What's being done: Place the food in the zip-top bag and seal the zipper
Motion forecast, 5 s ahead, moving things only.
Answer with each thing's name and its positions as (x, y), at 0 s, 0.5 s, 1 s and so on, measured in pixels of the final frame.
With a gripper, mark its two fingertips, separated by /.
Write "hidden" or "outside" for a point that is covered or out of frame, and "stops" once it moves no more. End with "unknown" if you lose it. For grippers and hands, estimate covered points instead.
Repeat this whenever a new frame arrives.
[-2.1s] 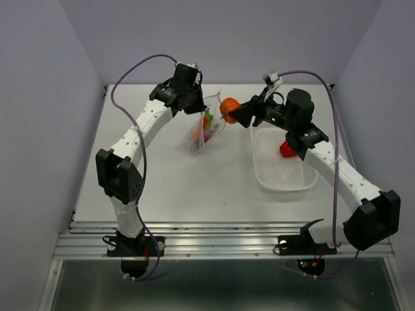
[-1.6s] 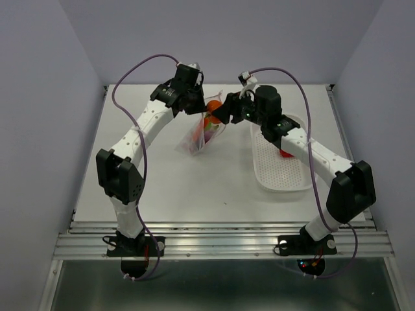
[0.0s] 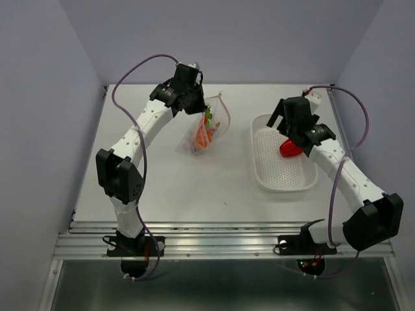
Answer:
small orange pumpkin: (203, 138) (203, 137) (204, 137) (204, 137) (204, 137) (204, 137) (204, 138) (203, 140) (204, 141) (202, 142) (199, 147)
red bell pepper: (291, 148) (291, 148) (291, 148) (292, 147) (294, 145) (266, 123) (233, 107) (220, 111) (217, 118) (212, 126) (211, 132)
robot's left gripper: (206, 110)/(206, 110) (207, 110)/(207, 110) (208, 110)/(208, 110) (208, 110)/(208, 110) (208, 110)/(208, 110) (208, 110)/(208, 110) (208, 110)/(208, 110) (208, 111)/(208, 111) (207, 111)/(207, 111) (208, 111)/(208, 111) (208, 121)/(208, 121)
robot's right gripper: (273, 120)/(295, 130) (285, 140)/(302, 153) (288, 140)/(303, 155) (287, 140)/(301, 155) (294, 141)/(304, 152) (270, 111)/(282, 116) (217, 107)/(228, 104) (214, 112)/(227, 112) (209, 116)/(225, 116) (204, 118)/(224, 115) (239, 91)/(257, 81)

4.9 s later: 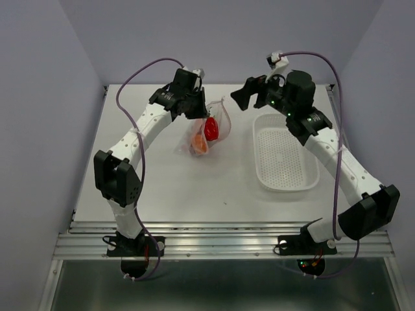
clear zip-top bag: (206, 128) (205, 144) (207, 151) (207, 152) (207, 153) (207, 148) (208, 140) (209, 132) (206, 139) stops
small orange pumpkin: (200, 144) (196, 156) (198, 162) (198, 163) (199, 164) (199, 160) (199, 152) (200, 144) (198, 152) stops
red bell pepper: (211, 128) (211, 146) (214, 154) (213, 154) (214, 155) (215, 151) (217, 143) (219, 135) (217, 142) (216, 145) (216, 146)
orange carrot with green top: (203, 130) (208, 139) (210, 144) (210, 145) (211, 145) (213, 142) (217, 137) (220, 132) (219, 139) stops
green vegetable: hidden hidden hidden hidden hidden hidden hidden (235, 133) (232, 140) (232, 144) (232, 144)
robot's left gripper: (208, 116)/(208, 116) (207, 132)/(207, 132) (209, 138)/(209, 138) (209, 138)/(209, 138) (209, 138)/(209, 138) (207, 138)/(207, 138) (200, 133)/(213, 138) (202, 106)/(218, 116) (209, 101)/(223, 114) (214, 103)/(225, 116) (218, 110)/(226, 119)
robot's right gripper: (230, 94)/(249, 86) (242, 124)/(248, 102) (240, 145)/(236, 123) (227, 146)/(221, 128) (224, 140)/(222, 133) (223, 137)/(223, 137) (223, 125)/(223, 125) (223, 113)/(223, 113) (218, 121)/(218, 121) stops

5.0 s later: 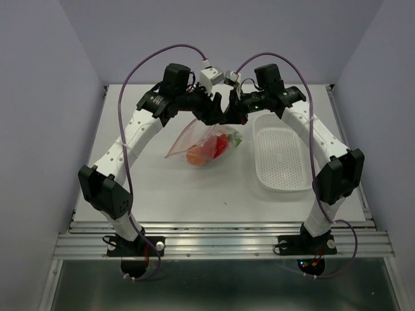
clear zip-top bag: (206, 142) (206, 142) (206, 145) (209, 140) (212, 137) (217, 130) (219, 124) (213, 95) (213, 94) (210, 120) (211, 133)
small orange pumpkin: (196, 155) (197, 155) (199, 157) (201, 153) (204, 151) (208, 144) (209, 138) (197, 105) (200, 101) (202, 118) (200, 129)
red bell pepper: (216, 146) (216, 146) (216, 148) (217, 144) (218, 139) (224, 133) (225, 126) (213, 102) (214, 100) (212, 124) (213, 135)
orange carrot with green top: (220, 142) (220, 142) (221, 143) (225, 140) (226, 136) (230, 131) (231, 126) (219, 110) (217, 104) (216, 110) (215, 119)
purple eggplant: hidden hidden hidden hidden hidden hidden (221, 140) (207, 117) (209, 108) (207, 113) (205, 120)
green vegetable: (232, 144) (232, 144) (233, 144) (239, 142) (238, 136) (241, 133) (241, 130) (223, 120) (225, 106) (222, 106) (224, 116)
robot's left gripper: (218, 110)/(226, 119) (223, 116)/(224, 117) (220, 119)/(222, 120) (213, 120)/(215, 121) (201, 126)/(203, 127) (190, 135)/(192, 136) (181, 139)/(183, 140) (181, 75)/(183, 76) (180, 89)/(183, 90) (179, 133)/(182, 133) (178, 149)/(188, 150)
robot's right gripper: (218, 122)/(218, 122) (218, 123)/(218, 123) (219, 124)/(219, 124) (221, 120)/(221, 120) (223, 114)/(223, 114) (230, 106)/(230, 106) (233, 100)/(233, 100) (231, 70)/(231, 70) (233, 84)/(233, 84) (225, 126)/(225, 126) (227, 159)/(226, 151)

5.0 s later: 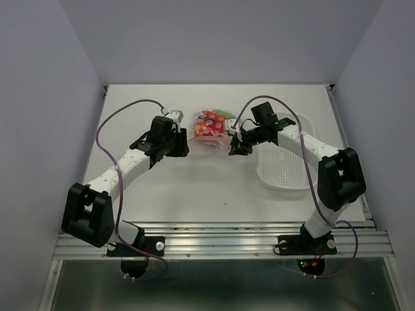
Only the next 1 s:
clear zip-top bag: (211, 132) (208, 148) (208, 148)
robot's left gripper: (178, 149)/(188, 150) (165, 154)/(185, 153) (152, 140)/(172, 130)
robot's right gripper: (227, 155)/(227, 150) (238, 183)/(229, 163) (224, 129)/(235, 110)

